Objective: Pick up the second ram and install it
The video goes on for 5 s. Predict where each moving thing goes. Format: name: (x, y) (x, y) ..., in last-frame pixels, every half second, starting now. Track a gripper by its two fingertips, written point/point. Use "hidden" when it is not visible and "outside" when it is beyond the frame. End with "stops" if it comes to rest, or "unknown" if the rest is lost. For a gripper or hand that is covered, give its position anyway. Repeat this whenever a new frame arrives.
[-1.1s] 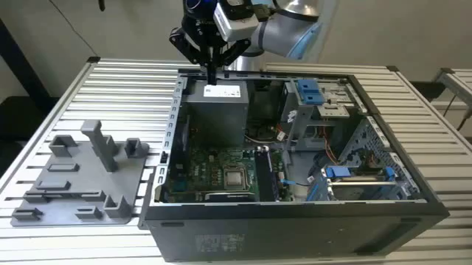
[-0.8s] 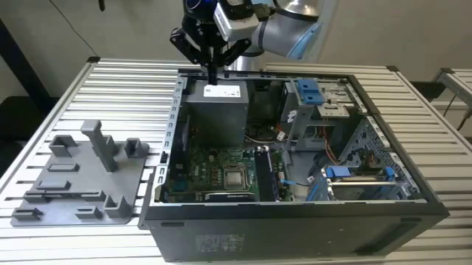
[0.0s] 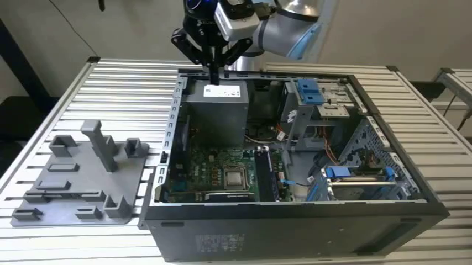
gripper: (216, 81)/(216, 81) (217, 81)/(217, 81) (218, 81)/(218, 81) (217, 81)/(217, 81) (216, 81)/(215, 81) (213, 81)/(213, 81) (206, 81)/(206, 81) (197, 81)/(197, 81) (190, 82)/(190, 82) (182, 82)/(182, 82) (176, 82)/(175, 82)

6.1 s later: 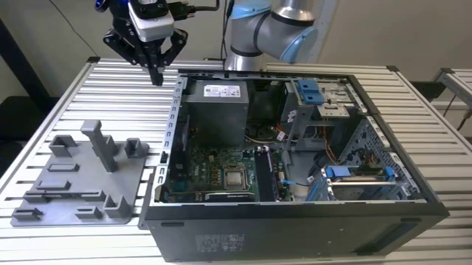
gripper: (159, 81)/(159, 81) (158, 81)/(158, 81) (153, 81)/(153, 81) (146, 81)/(145, 81) (138, 81)/(138, 81) (129, 81)/(129, 81) (121, 81)/(120, 81) (115, 82)/(114, 82) (108, 82)/(108, 82) (102, 82)/(102, 82) (96, 82)/(96, 82)

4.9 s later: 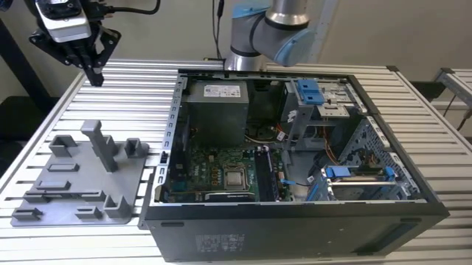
gripper: (97, 82)/(97, 82) (90, 82)/(90, 82) (81, 82)/(80, 82) (70, 83)/(70, 83) (64, 84)/(63, 84) (59, 87)/(59, 87) (53, 91)/(52, 91) (47, 97)/(47, 97) (42, 103)/(42, 103) (36, 112)/(36, 112) (32, 117)/(32, 117)

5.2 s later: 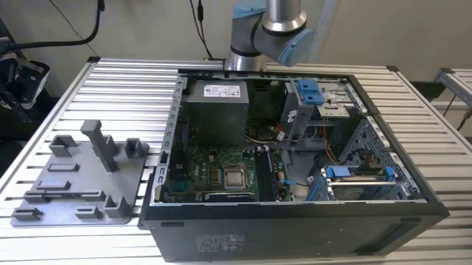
gripper: (30, 117)/(29, 117) (22, 117)/(22, 117) (20, 117)/(20, 117) stops

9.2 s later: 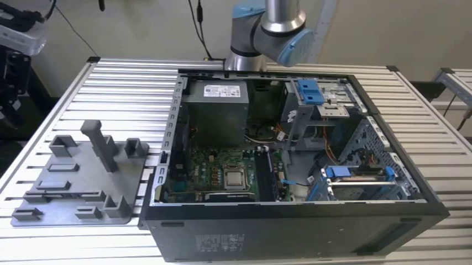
gripper: (15, 124)/(14, 124) (14, 124)/(14, 125) (15, 125)/(14, 125) (15, 125)/(14, 126) (15, 125)/(14, 126) (15, 125)/(14, 126) (20, 121)/(9, 130) stops

